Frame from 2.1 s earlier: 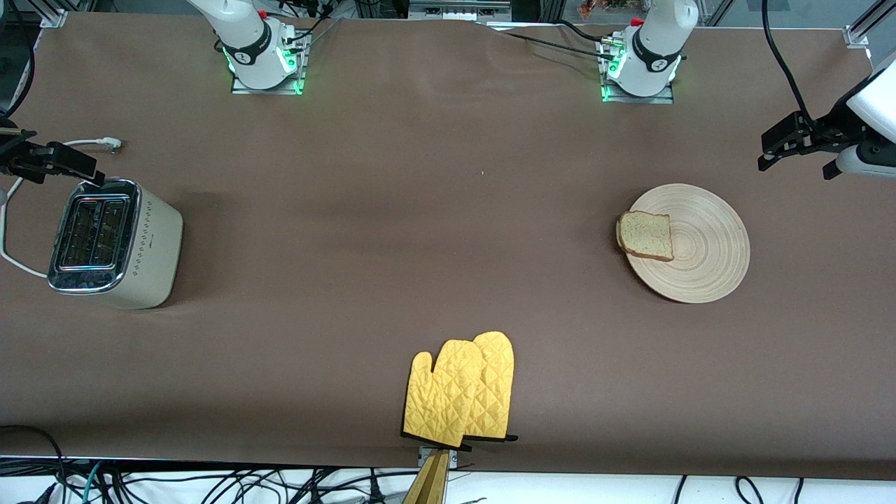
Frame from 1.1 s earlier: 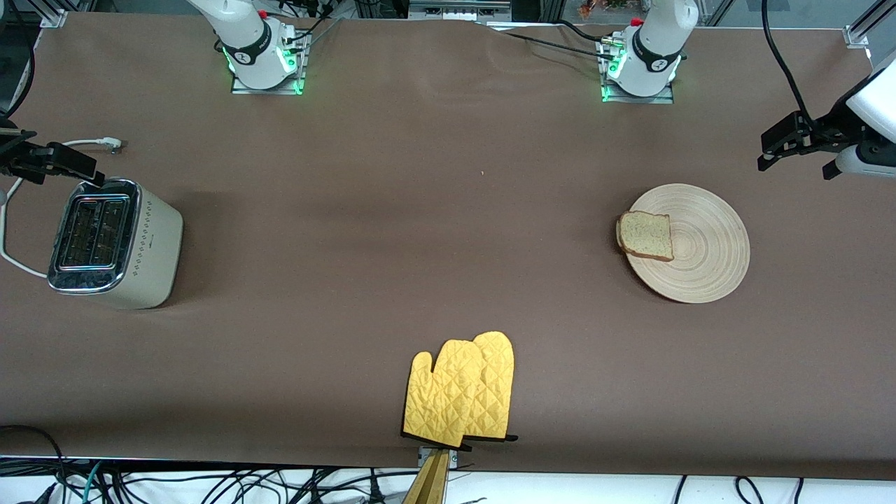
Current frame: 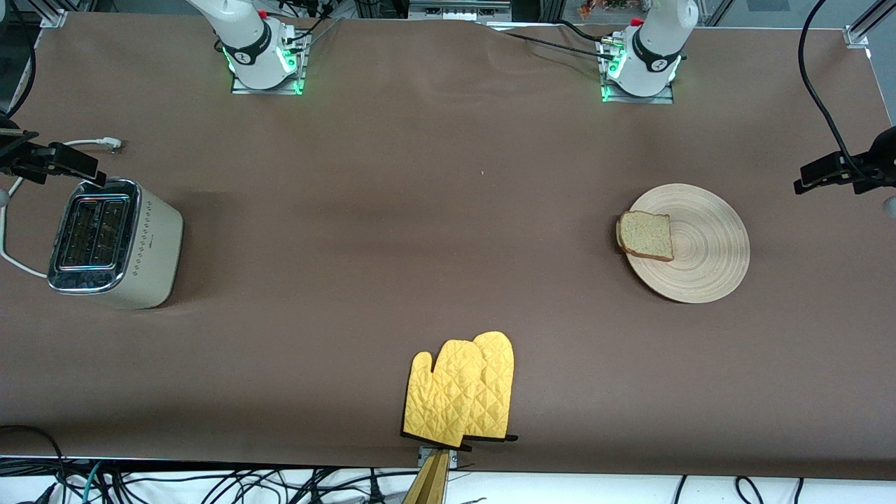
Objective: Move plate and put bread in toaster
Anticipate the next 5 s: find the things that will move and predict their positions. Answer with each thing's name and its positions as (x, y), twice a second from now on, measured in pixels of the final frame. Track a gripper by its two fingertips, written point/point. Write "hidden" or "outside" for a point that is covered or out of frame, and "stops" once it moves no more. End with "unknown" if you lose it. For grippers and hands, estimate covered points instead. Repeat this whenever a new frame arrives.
round wooden plate: (686, 242) (686, 242) (686, 242) (686, 242) (686, 242) (686, 242) (686, 242) (684, 242) (679, 242) (674, 244) (666, 248)
slice of bread: (645, 235) (645, 235) (645, 235) (645, 235) (645, 235) (645, 235) (645, 235) (644, 235) (640, 235) (634, 237) (621, 244)
robot's left gripper: (798, 188)/(853, 187) (788, 192)/(841, 192) (765, 199)/(813, 199) (767, 225)/(801, 225) (761, 213)/(788, 218) (756, 221)/(773, 230) (740, 228)/(754, 236) (721, 231)/(732, 239) (709, 234)/(715, 237) (709, 236)/(712, 237) (706, 237)/(707, 238)

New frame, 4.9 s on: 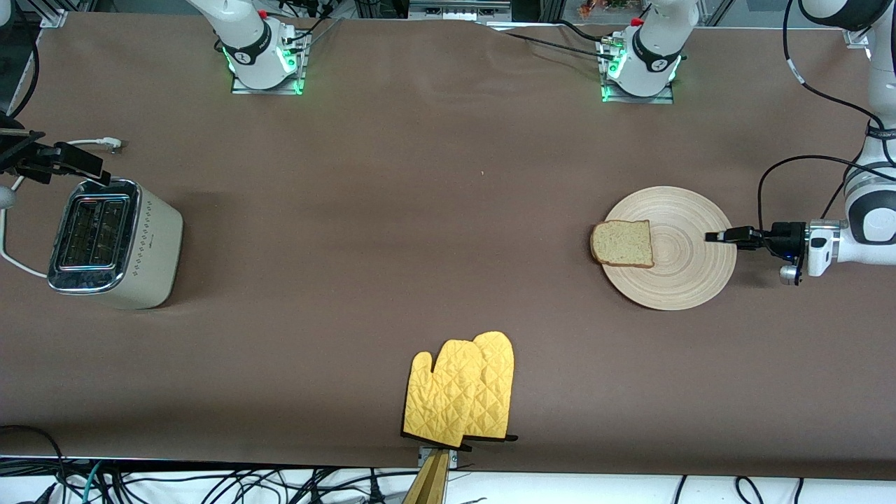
round wooden plate: (668, 248) (654, 250) (573, 256) (476, 259) (444, 254) (412, 249) stops
slice of bread: (623, 244) (609, 245) (530, 245) (433, 249) (403, 246) (372, 242) stops
robot's left gripper: (707, 237)/(708, 238) (697, 239)/(697, 240) (616, 250)/(617, 251) (516, 249)/(518, 251) (452, 236)/(454, 237) (455, 241)/(460, 243) (496, 254)/(511, 263) (613, 257)/(637, 278) (688, 219)/(728, 245) (761, 181)/(814, 207) (765, 164)/(823, 187)
robot's right gripper: (52, 179)/(106, 180) (52, 179)/(106, 180) (52, 179)/(106, 180) (52, 179)/(106, 180) (52, 179)/(106, 180) (52, 179)/(106, 180) (57, 179)/(111, 180) (102, 193)/(153, 190) (244, 240)/(283, 239) (317, 240)/(344, 242) (333, 238)/(352, 238)

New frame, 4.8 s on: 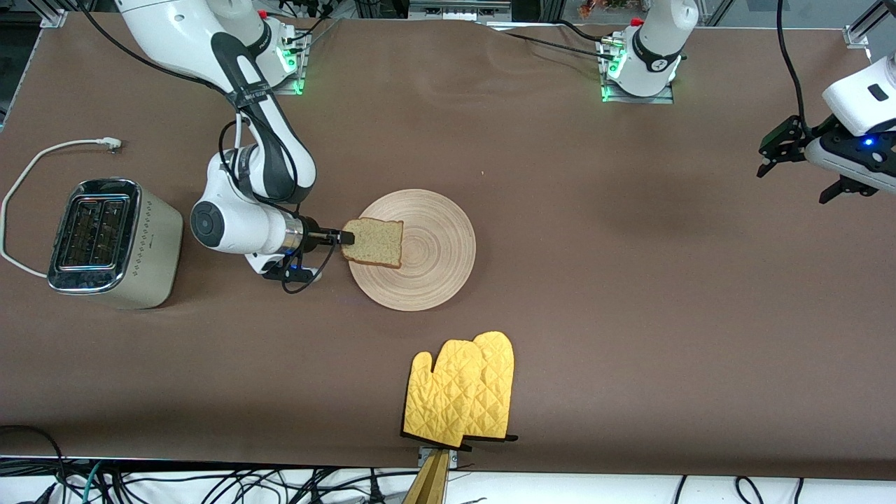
slice of bread: (372, 242) (372, 243) (358, 251) (327, 257) (219, 256) (116, 244) (70, 229) (68, 230) (81, 233) (93, 237) (97, 238)
robot's left gripper: (762, 173)/(820, 197) (768, 160)/(827, 183) (768, 157)/(825, 179) (770, 161)/(828, 171) (768, 159)/(826, 168) stops
robot's right gripper: (328, 238)/(352, 239) (336, 238)/(351, 238) (343, 241)/(346, 241) (302, 249)/(304, 249) (195, 255)/(197, 255) (74, 229)/(77, 229) (22, 215)/(26, 215) (27, 216)/(30, 216) (42, 221)/(45, 221) (42, 230)/(82, 232) (57, 221)/(113, 222)

